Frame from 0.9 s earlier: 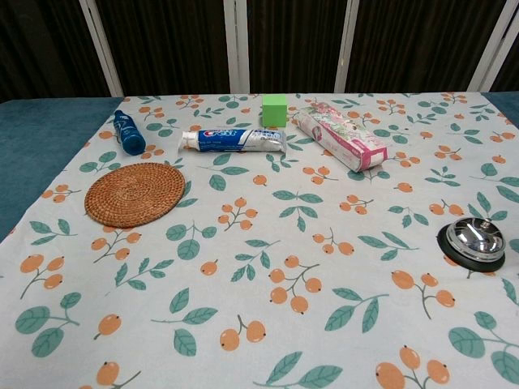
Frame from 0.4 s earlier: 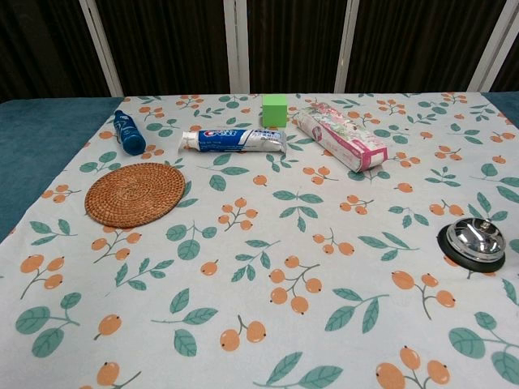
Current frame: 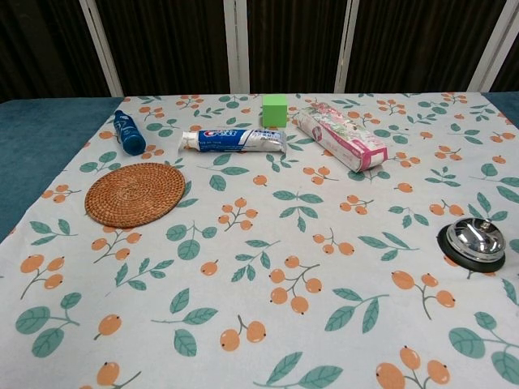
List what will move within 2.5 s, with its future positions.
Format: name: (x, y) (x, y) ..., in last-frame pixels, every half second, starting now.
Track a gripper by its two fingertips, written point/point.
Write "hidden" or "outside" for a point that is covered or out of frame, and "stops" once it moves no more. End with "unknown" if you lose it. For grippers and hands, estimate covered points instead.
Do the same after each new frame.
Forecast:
orange robot gripper: outside outside (484, 180)/(493, 172) (480, 206)/(489, 198) (476, 224)/(486, 215) outside

